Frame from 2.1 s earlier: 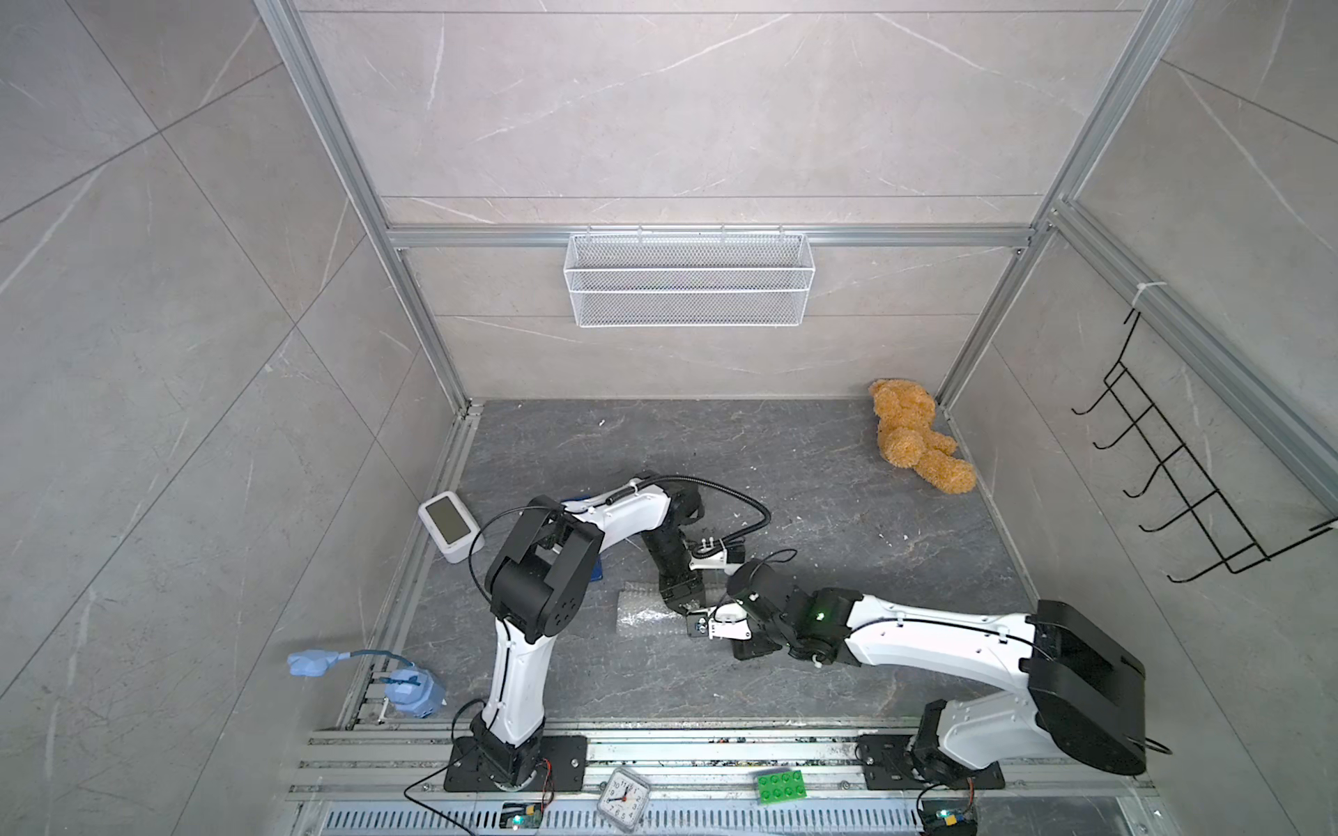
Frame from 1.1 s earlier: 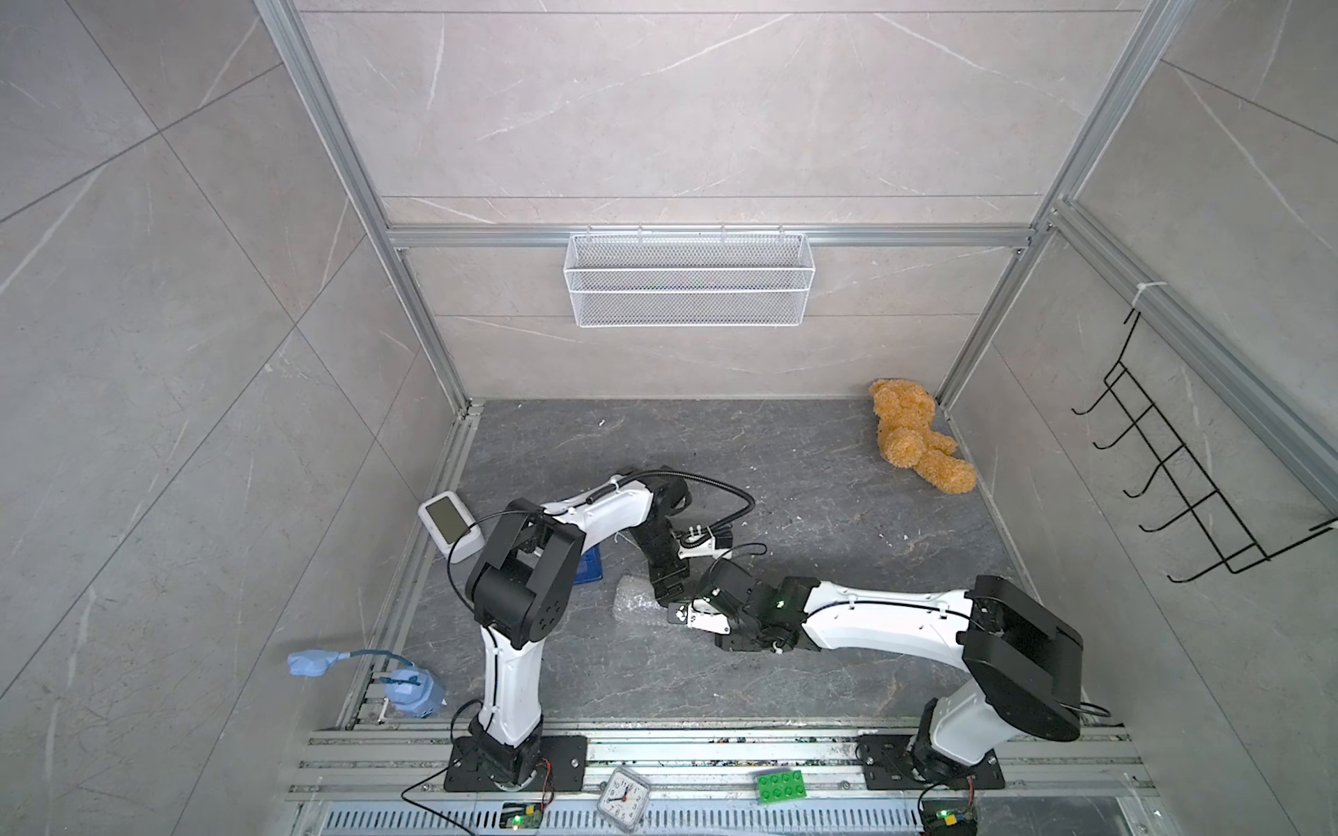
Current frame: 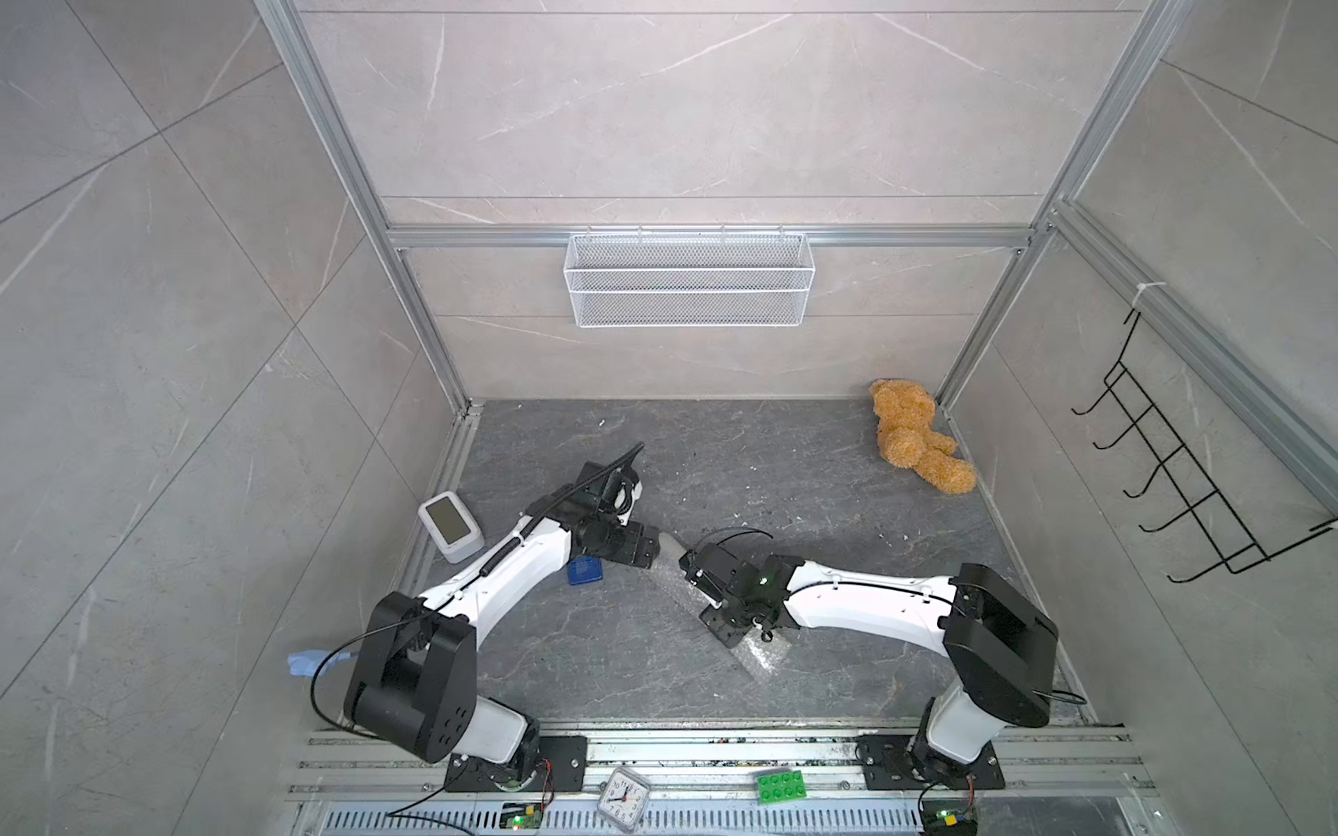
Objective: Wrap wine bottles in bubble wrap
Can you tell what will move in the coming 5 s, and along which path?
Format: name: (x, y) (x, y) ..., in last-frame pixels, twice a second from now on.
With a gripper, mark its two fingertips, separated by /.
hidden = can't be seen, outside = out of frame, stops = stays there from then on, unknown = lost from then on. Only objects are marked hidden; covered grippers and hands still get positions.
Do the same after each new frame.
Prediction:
bubble-wrapped wine bottle: (717, 598) (714, 581) (716, 558) stops
robot's left gripper: (613, 543)/(658, 551) (662, 566)/(700, 560) (697, 534)/(729, 526) (693, 523)/(726, 516) (671, 520)/(706, 515) (669, 518)/(704, 514) (645, 504)/(683, 502) (560, 579)/(592, 558) (571, 581)/(583, 564) stops
robot's right gripper: (713, 625)/(733, 604) (699, 601)/(725, 592) (702, 565)/(734, 564) (700, 552)/(740, 550) (700, 529)/(740, 527) (700, 532)/(736, 530) (689, 521)/(721, 518) (609, 531)/(632, 525) (580, 539)/(599, 534) (588, 538)/(606, 534) (587, 531)/(605, 529)

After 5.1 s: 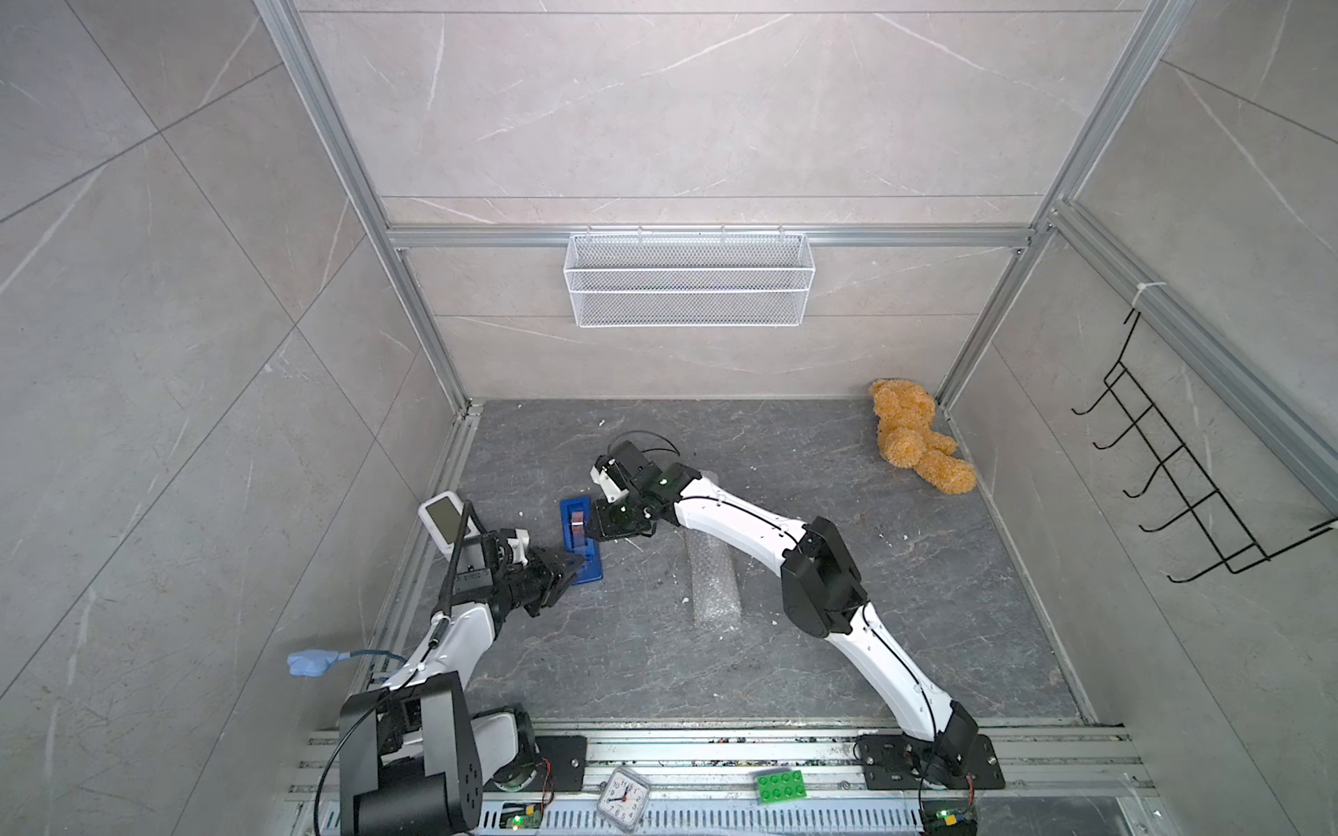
blue tape dispenser: (581, 539) (581, 539) (581, 541) (579, 543) (573, 543) (591, 542) (608, 541) stops
robot's left gripper: (576, 573)/(582, 559) (580, 569)/(583, 563) (580, 565)/(581, 564) (578, 564)/(578, 563) (579, 569)/(579, 568) (587, 572)/(587, 572) (589, 560)/(590, 559) (595, 549)/(595, 549) (608, 549)/(609, 548) (611, 558)/(611, 557) (612, 566)/(612, 566)
robot's right gripper: (586, 533)/(603, 530) (586, 537)/(599, 535) (585, 538)/(597, 537) (584, 541)/(596, 539) (585, 541)/(592, 541) (607, 541)/(613, 540) (610, 534)/(635, 530) (641, 553)/(658, 550) (608, 584)/(621, 581) (603, 585)/(612, 584) (610, 591)/(625, 587)

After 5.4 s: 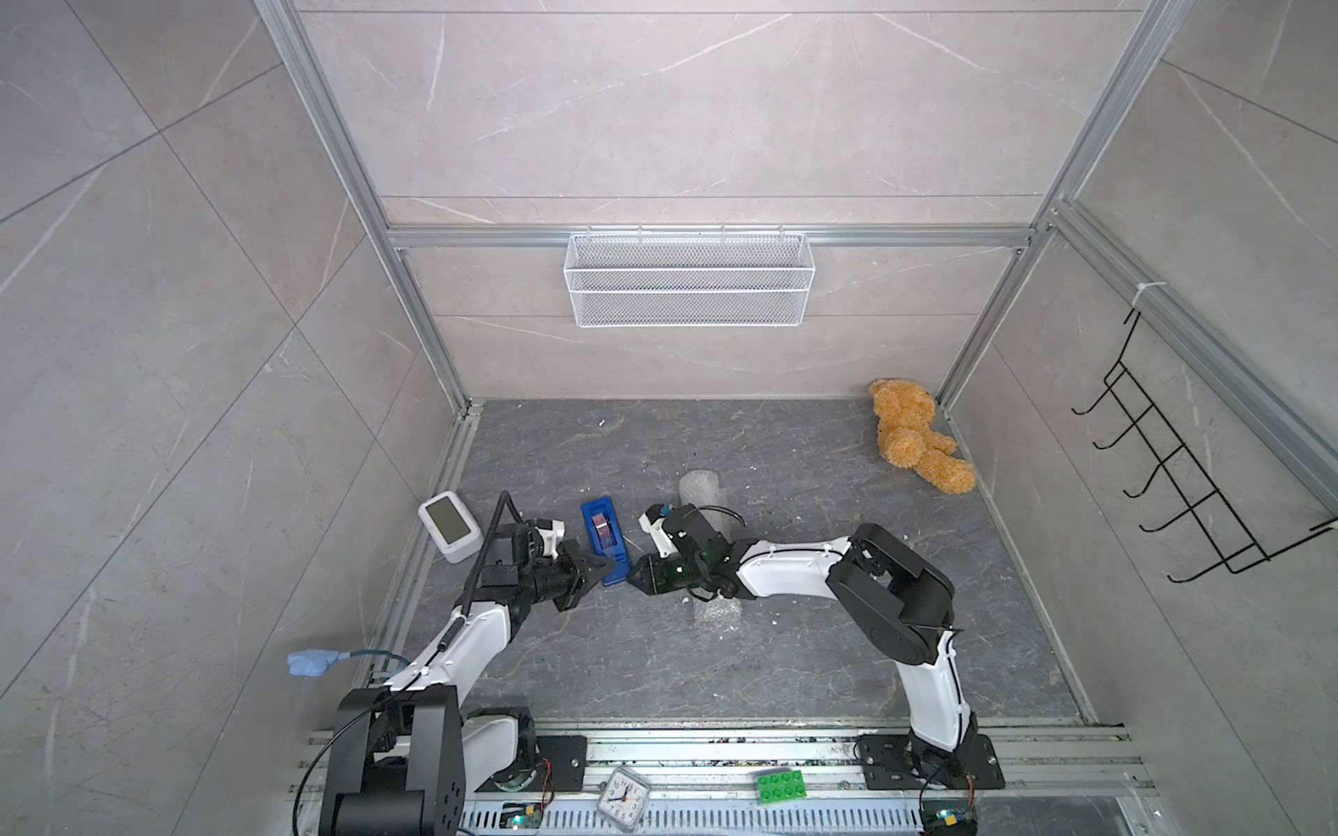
robot's left gripper: (613, 565)/(613, 564) (619, 573)/(620, 572) (622, 588)/(622, 587) (622, 599)/(622, 599) (622, 599)/(622, 598) (626, 590)/(627, 589) (625, 603)/(625, 602) (605, 619)/(605, 618) (597, 621)/(597, 620) (652, 562)/(653, 562) (709, 574)/(709, 575)
robot's right gripper: (627, 579)/(640, 576) (619, 578)/(630, 576) (617, 577)/(628, 575) (619, 577)/(631, 575) (619, 577)/(631, 574) (619, 577)/(631, 574) (619, 577)/(631, 574) (618, 573)/(630, 571) (629, 562)/(645, 558) (704, 477)/(731, 469) (774, 505)/(816, 500)

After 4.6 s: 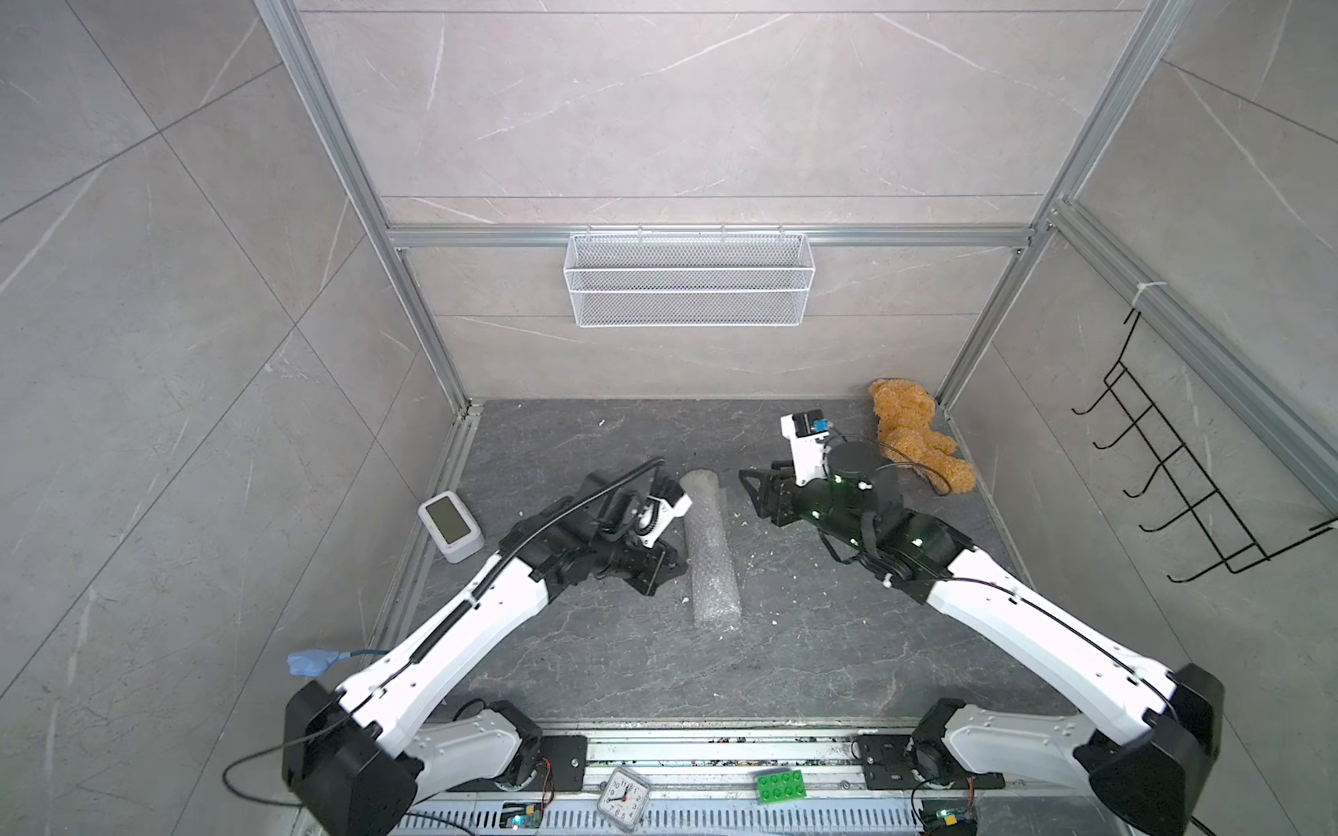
bubble-wrapped wine bottle: (711, 552) (711, 552) (711, 552) (711, 552) (707, 553) (715, 555) (759, 552) (786, 553) (773, 561) stops
robot's left gripper: (684, 569)/(685, 569) (704, 577)/(704, 577) (664, 600)/(664, 601) (658, 600)/(659, 601) (652, 597)/(653, 598) (653, 596)/(654, 596) (661, 590)/(661, 591) (665, 593)/(666, 593) stops
robot's right gripper: (739, 474)/(770, 465) (764, 516)/(809, 518) (721, 531)/(754, 547) (694, 525)/(724, 542) (676, 541)/(712, 548) (693, 552)/(719, 553) (751, 555)/(779, 546) (768, 555)/(800, 536) (742, 563)/(778, 546) (778, 515)/(809, 513) (818, 543)/(844, 553)

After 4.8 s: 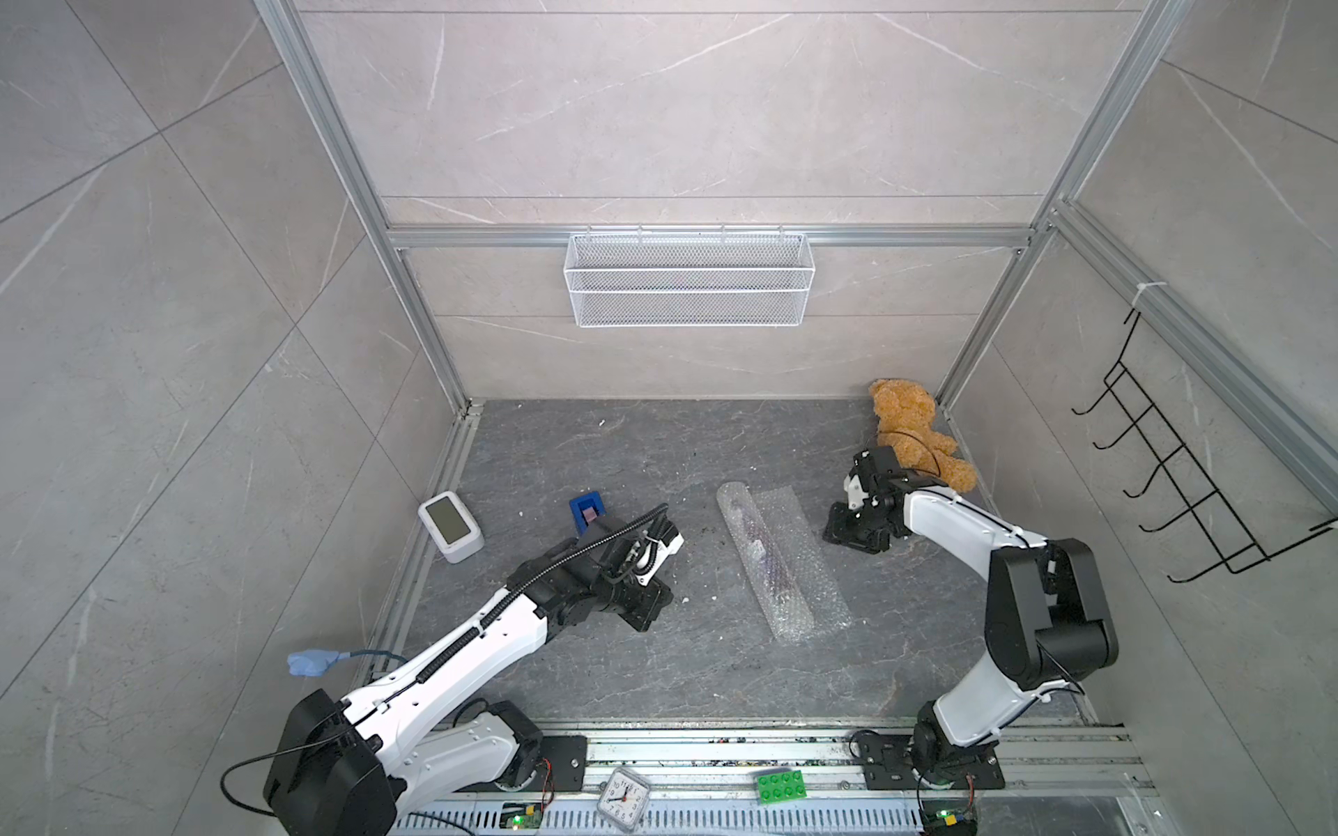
robot's left gripper: (669, 598)/(670, 598) (671, 597)/(672, 597) (673, 595)/(674, 596) (694, 585)/(695, 586) (706, 577)/(707, 577) (726, 567)/(726, 568) (747, 565)/(747, 565) (748, 541)/(748, 541) (751, 551)/(751, 551) (742, 549)/(742, 549) (738, 547)/(739, 546)
robot's right gripper: (825, 536)/(847, 542) (803, 541)/(824, 552) (803, 546)/(805, 547) (784, 542)/(787, 544) (766, 542)/(774, 549) (764, 545)/(768, 548) stops

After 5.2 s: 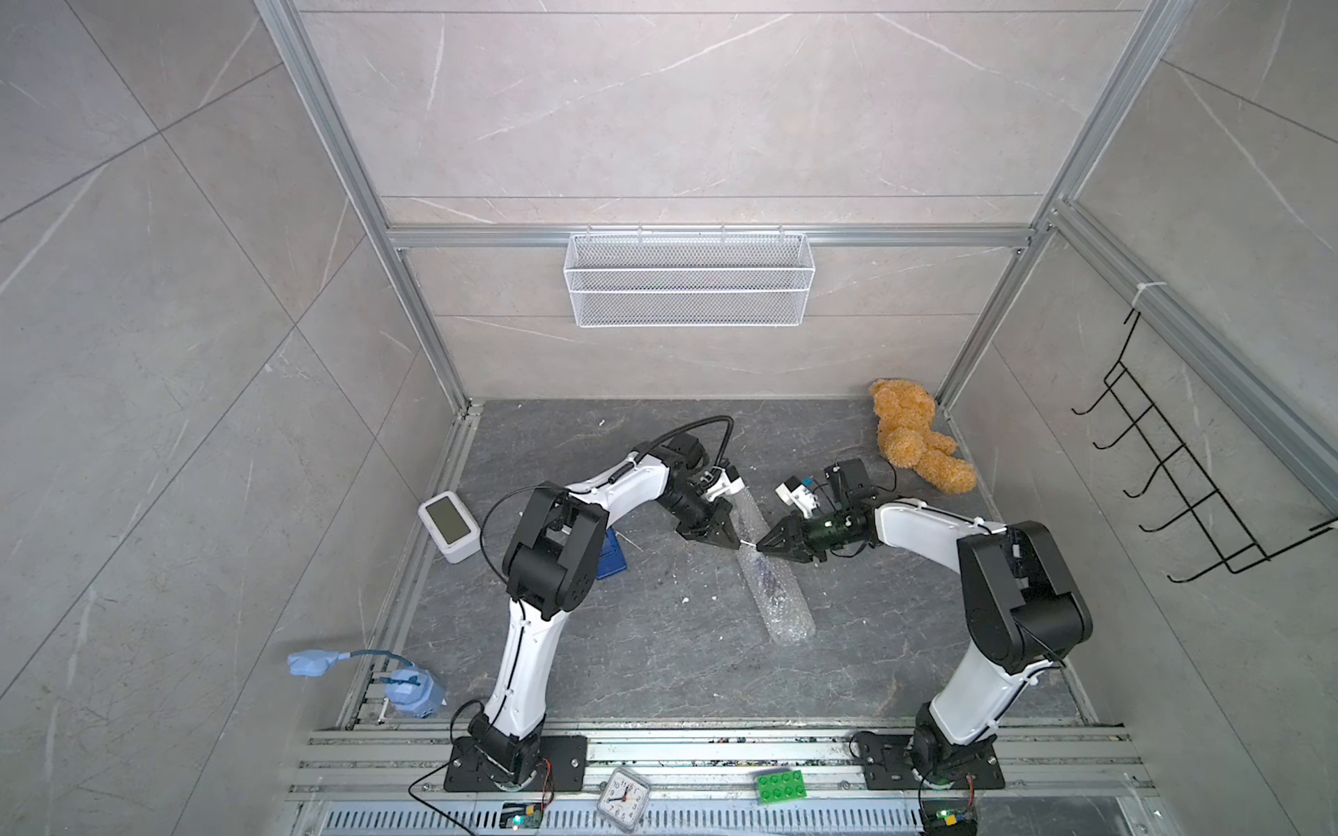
robot's left gripper: (738, 546)/(738, 546) (737, 545)/(738, 545) (736, 549)/(736, 549) (738, 535)/(739, 535) (743, 525)/(743, 525) (755, 518)/(755, 518) (753, 529)/(754, 529) (739, 535)/(739, 535) stops

